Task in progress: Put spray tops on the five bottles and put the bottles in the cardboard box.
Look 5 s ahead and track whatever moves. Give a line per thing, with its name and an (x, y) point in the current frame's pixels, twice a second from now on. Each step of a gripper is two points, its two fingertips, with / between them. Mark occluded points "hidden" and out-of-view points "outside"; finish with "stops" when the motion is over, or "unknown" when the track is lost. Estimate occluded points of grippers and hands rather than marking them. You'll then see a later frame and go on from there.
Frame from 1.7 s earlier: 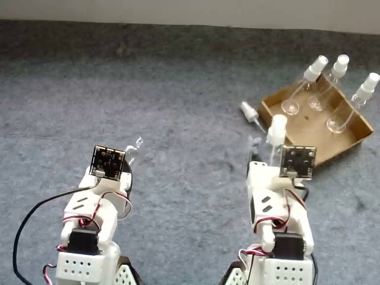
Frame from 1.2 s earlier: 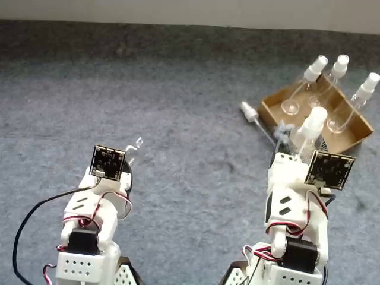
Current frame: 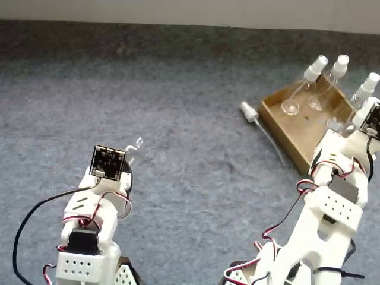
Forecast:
clear spray bottle with white top: (351, 131) (356, 129) (358, 126) (348, 117) (338, 109) (341, 109) (338, 114) (331, 115) (328, 110) (325, 107) (327, 107)
right gripper: (334, 125)/(362, 135) (342, 120)/(369, 131) (346, 115)/(372, 126) (333, 108)/(361, 118) (320, 102)/(350, 111) (325, 102)/(353, 111) (325, 108)/(349, 116) (319, 109)/(342, 117) (314, 104)/(338, 111) (311, 101)/(335, 109) (311, 104)/(337, 111)

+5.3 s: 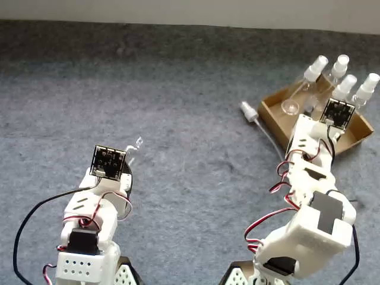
clear spray bottle with white top: (328, 84) (327, 65) stops
right gripper: (310, 107)/(340, 115) (308, 109)/(343, 117) (309, 108)/(343, 116) (314, 104)/(354, 114) (314, 109)/(356, 119) (299, 118)/(342, 126) (278, 116)/(322, 123) (286, 119)/(329, 128) (314, 125)/(357, 137) (310, 124)/(353, 135) (298, 123)/(342, 133)

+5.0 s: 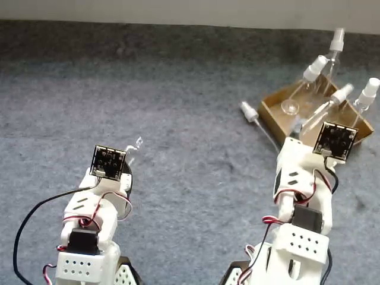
left gripper: (116, 162)/(121, 162) (116, 162)/(121, 162) (116, 162)/(121, 162) (116, 162)/(121, 162) (116, 162)/(121, 162) (116, 162)/(121, 162) (116, 162)/(121, 162) (116, 162)/(121, 162) (96, 158)/(101, 158) (89, 157)/(94, 157) (82, 158)/(87, 158)
right gripper: (298, 123)/(342, 133) (299, 112)/(342, 120) (307, 105)/(350, 113) (297, 117)/(338, 126) (313, 107)/(366, 115) (310, 120)/(359, 128) (301, 141)/(340, 150) (297, 141)/(310, 142) (291, 138)/(311, 139) (273, 147)/(300, 149) (247, 157)/(276, 158)

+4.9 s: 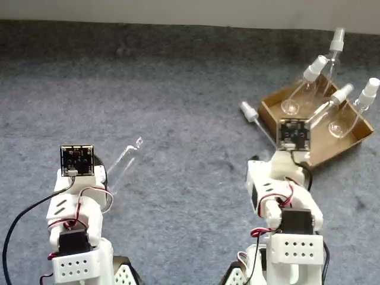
clear bottle without top: (122, 167) (122, 167) (122, 167) (122, 167) (122, 167) (126, 170) (136, 161) (168, 158) (200, 155) (234, 148) (290, 171)
left gripper: (87, 157)/(91, 157) (65, 162)/(69, 161) (62, 163)/(67, 162) (61, 163)/(65, 162) (61, 163)/(65, 162) (65, 162)/(69, 160) stops
right gripper: (256, 157)/(286, 159) (208, 156)/(236, 154) (176, 150)/(202, 148) (144, 153)/(169, 157) (121, 166)/(141, 178) (121, 164)/(134, 176) (134, 151)/(148, 163) (162, 150)/(178, 154) (190, 148)/(208, 146) (222, 143)/(242, 137) (276, 166)/(301, 161)

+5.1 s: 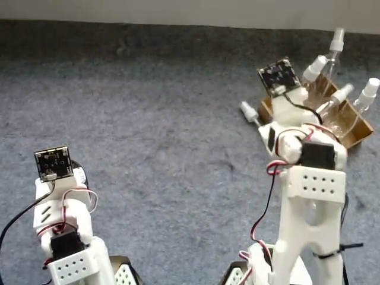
right gripper: (287, 172)/(313, 167) (312, 194)/(338, 189) (316, 208)/(340, 205) (297, 235)/(318, 227) (304, 249)/(325, 242) (300, 247)/(321, 239) (299, 248)/(319, 239) (299, 251)/(318, 241) (291, 245)/(311, 236) (277, 232)/(296, 221) (262, 216)/(282, 204)

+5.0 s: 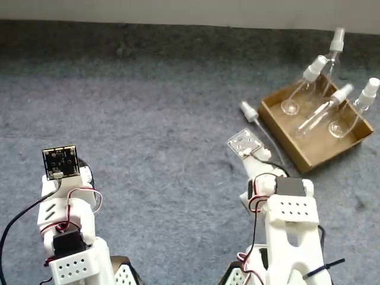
clear bottle without top: hidden (267, 221) hidden hidden hidden (266, 219) hidden hidden (247, 136) (235, 153) (216, 162)
right gripper: (262, 216)/(282, 204) (250, 213)/(270, 199) (267, 209)/(288, 197) (270, 217)/(290, 206) (263, 231)/(283, 220) (258, 226)/(278, 216) (269, 194)/(292, 187) (259, 169)/(282, 163) (242, 147)/(266, 142) (223, 153)/(244, 148) (204, 164)/(224, 157)

